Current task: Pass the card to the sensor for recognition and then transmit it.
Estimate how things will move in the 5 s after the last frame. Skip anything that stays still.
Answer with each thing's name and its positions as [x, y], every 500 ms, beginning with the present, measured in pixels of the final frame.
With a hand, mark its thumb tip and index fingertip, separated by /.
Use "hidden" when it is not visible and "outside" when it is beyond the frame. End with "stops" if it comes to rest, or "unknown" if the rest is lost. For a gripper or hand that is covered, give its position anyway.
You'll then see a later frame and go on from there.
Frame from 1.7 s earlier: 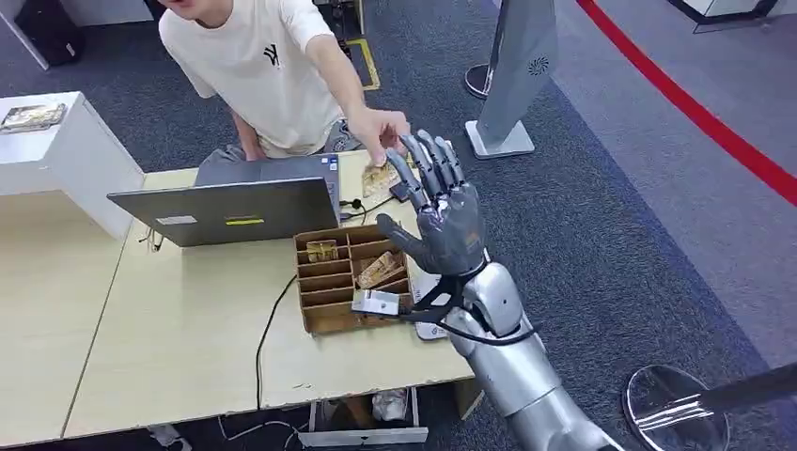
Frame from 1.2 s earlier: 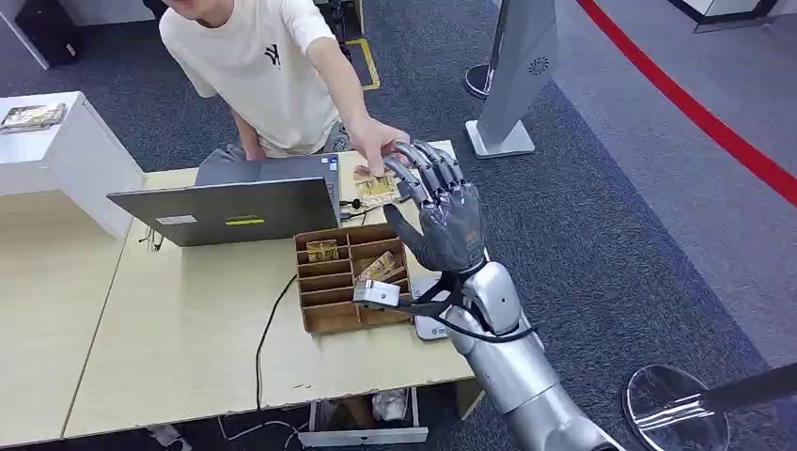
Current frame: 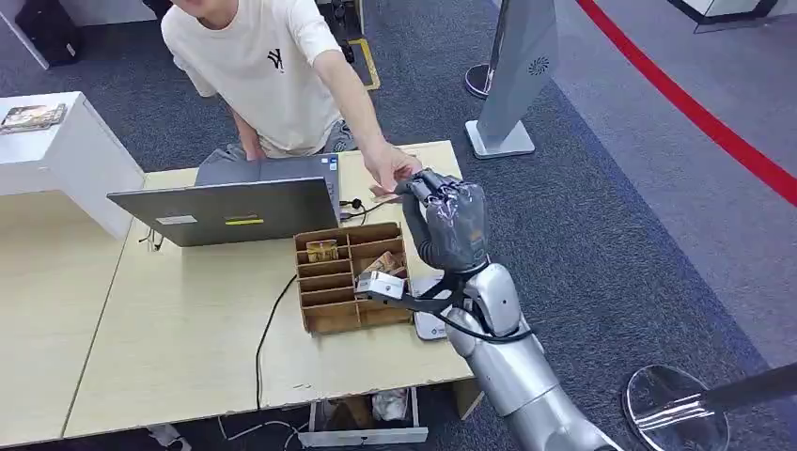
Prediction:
gold printed card: [391, 191] [402, 188] [403, 201] [397, 187] [398, 188] [406, 187] [433, 202] [451, 232] [447, 249] [440, 262] [436, 268]
gold printed card: hidden hidden hidden hidden [386, 156] [386, 156] [386, 156] [382, 154] [368, 182] [352, 218] [342, 245]
grey robot hand: [405, 194]/[397, 188] [398, 203]/[416, 145] [397, 219]/[421, 138] [396, 198]/[396, 170] [399, 192]/[393, 179] [410, 187]/[406, 174] [440, 199]/[441, 184] [459, 230]/[461, 214] [454, 247]/[458, 230] [444, 260]/[450, 241] [439, 265]/[447, 249]
human hand on the right: [389, 189]/[402, 182] [400, 182]/[413, 178] [403, 188]/[416, 186] [388, 176]/[403, 174] [389, 176]/[404, 172] [369, 150]/[382, 152] [370, 147]/[390, 157] [378, 148]/[389, 159] [369, 177]/[376, 188] [355, 213]/[362, 223] [344, 235]/[351, 242]

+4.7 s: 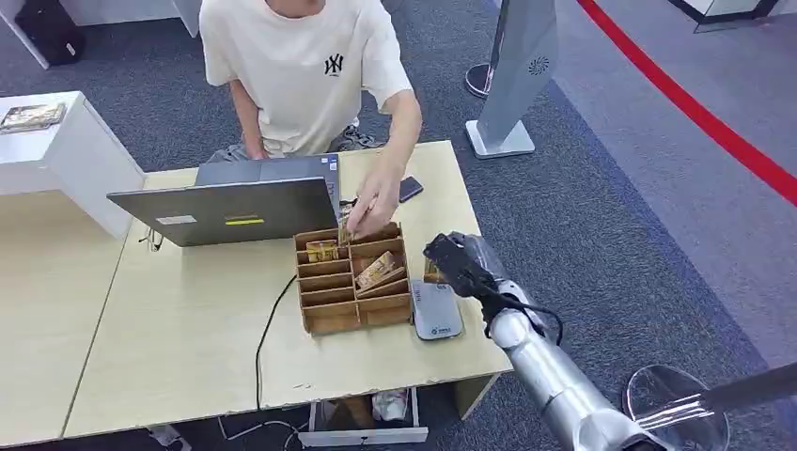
gold printed card: [437, 267] [434, 269] [432, 271] [438, 277] [448, 286] [446, 293] [437, 298] [436, 298] [436, 298] [433, 295] [425, 278]
gold printed card: [345, 233] [340, 254] [336, 275] [334, 284] [334, 287] hidden hidden hidden hidden hidden hidden
grey robot hand: [440, 265]/[447, 245] [439, 264]/[448, 252] [439, 263]/[448, 259] [445, 268]/[453, 270] [453, 277]/[460, 282] [449, 284]/[457, 290] [439, 288]/[448, 295] [438, 288]/[448, 295] [438, 288]/[448, 295] [437, 285]/[446, 292] [432, 270]/[439, 273]
human hand on the right: [350, 228]/[356, 237] [340, 239]/[348, 246] [329, 250]/[340, 254] [330, 268]/[342, 273] [334, 278]/[344, 287] [318, 246]/[327, 260] [320, 248]/[334, 260] [340, 245]/[346, 260] [365, 266]/[369, 275] [364, 279]/[366, 289] [365, 276]/[367, 287]

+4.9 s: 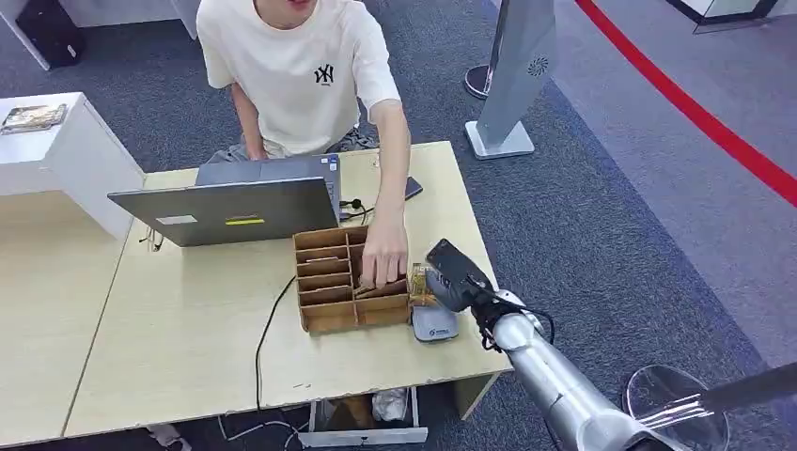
gold printed card: [423, 284] [432, 253] [440, 223] [431, 207] [389, 215] [361, 215] [348, 204] [353, 178] [370, 143] [364, 119] [324, 112]
grey robot hand: [430, 275]/[437, 280] [442, 247]/[447, 244] [454, 218]/[457, 207] [447, 205]/[447, 188] [401, 213]/[399, 195] [368, 213]/[366, 196] [353, 203]/[350, 187] [343, 211]/[344, 175] [338, 229]/[345, 161] [336, 253]/[355, 164] [339, 284]/[381, 191]
human hand on the right: [365, 277]/[366, 288] [364, 272]/[370, 285] [363, 268]/[374, 282] [363, 265]/[375, 279] [361, 247]/[369, 267] [359, 239]/[367, 251] [348, 208]/[359, 215] [355, 173]/[365, 178] [373, 135]/[381, 140] [365, 114]/[372, 120] [320, 120]/[326, 128]

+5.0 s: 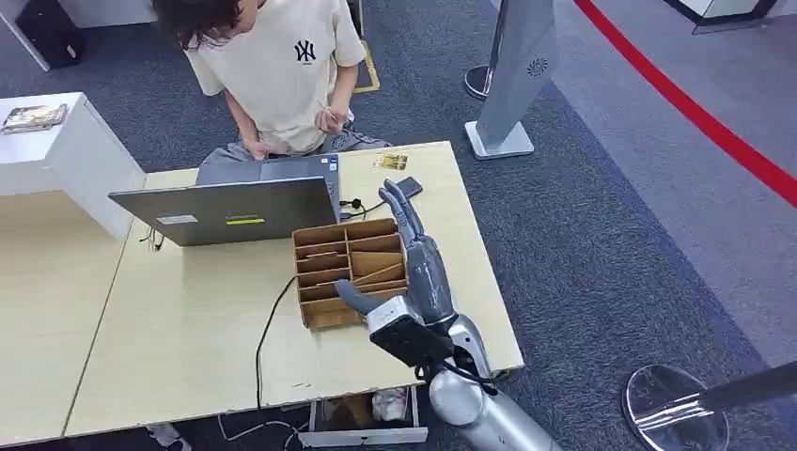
gold printed card: [324, 112] [324, 126] [362, 136] [385, 157] [389, 163] stops
grey robot hand: [339, 284]/[381, 191] [347, 293]/[369, 223] [336, 310]/[335, 278] [298, 335]/[297, 290] [294, 314]/[286, 293] [302, 296]/[294, 275] [308, 295]/[300, 275] [315, 294]/[306, 274] [322, 292]/[313, 274] [328, 290]/[319, 274] [329, 292]/[321, 275]
human hand on the right: [320, 120]/[326, 128] [318, 122]/[326, 132] [363, 130]/[368, 139] [384, 154]/[393, 158] [386, 170]/[397, 170] [382, 159]/[394, 160] [367, 145]/[377, 147] [351, 130]/[360, 134] [349, 129]/[357, 132] [362, 131]/[369, 134] [400, 111]/[405, 117]
human hand on the left: [268, 153]/[261, 161] [264, 152]/[257, 162] [249, 137]/[240, 149] [230, 107]/[222, 118] [222, 74]/[225, 91] [215, 57]/[226, 81] [211, 62]/[218, 84] [207, 67]/[210, 87] [208, 76]/[215, 98] [220, 82]/[232, 106] [261, 61]/[258, 82]

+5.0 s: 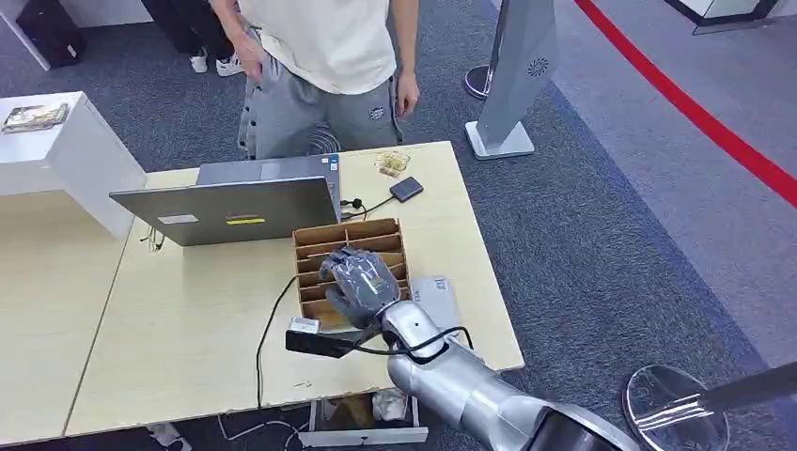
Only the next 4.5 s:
gold printed card: hidden hidden [329, 284] [331, 282] [323, 270] [321, 251] [323, 236] [331, 232] [341, 228] [346, 218]
grey robot hand: [329, 292]/[321, 275] [336, 288]/[330, 275] [342, 285]/[339, 274] [342, 284]/[339, 273] [336, 274]/[333, 264] [337, 255]/[336, 243] [342, 240]/[340, 229] [350, 238]/[349, 225] [357, 234]/[356, 222] [365, 225]/[366, 213]
human hand on the right: [400, 111]/[405, 117] [408, 130]/[414, 135] [417, 148]/[423, 153] [406, 169]/[412, 176] [403, 223]/[408, 232] [402, 239]/[410, 249] [394, 251]/[406, 261] [374, 259]/[394, 268] [377, 253]/[389, 263] [341, 207]/[347, 228]
human hand on the left: [261, 61]/[258, 82] [264, 72]/[260, 91] [267, 82]/[263, 100] [286, 78]/[283, 96] [295, 66]/[288, 82] [291, 68]/[287, 84] [286, 70]/[284, 85] stops

